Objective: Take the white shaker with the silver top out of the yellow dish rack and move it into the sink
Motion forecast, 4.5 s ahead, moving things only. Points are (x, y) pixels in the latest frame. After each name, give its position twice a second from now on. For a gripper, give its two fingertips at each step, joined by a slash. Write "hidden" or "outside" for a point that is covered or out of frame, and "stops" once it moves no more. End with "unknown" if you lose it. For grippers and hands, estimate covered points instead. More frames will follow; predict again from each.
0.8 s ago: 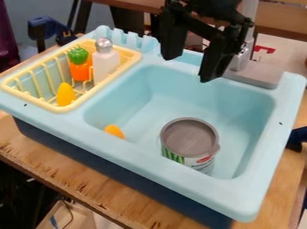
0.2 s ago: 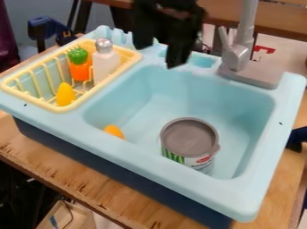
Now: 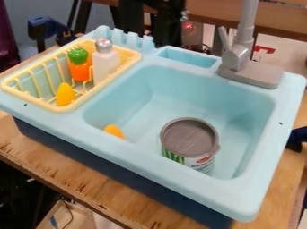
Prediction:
white shaker with silver top: (106, 64) (106, 64) (106, 64) (106, 64) (106, 64) (112, 52) (121, 32) (131, 22) (142, 55) (154, 87)
black robot gripper: (132, 33)/(166, 47) (110, 18)/(136, 35) (100, 22)/(125, 36) (96, 34)/(121, 45) (94, 48)/(117, 56) (98, 40)/(120, 47) (106, 18)/(128, 23) (115, 7)/(138, 12) (126, 41)/(149, 47) (137, 75)/(160, 82)

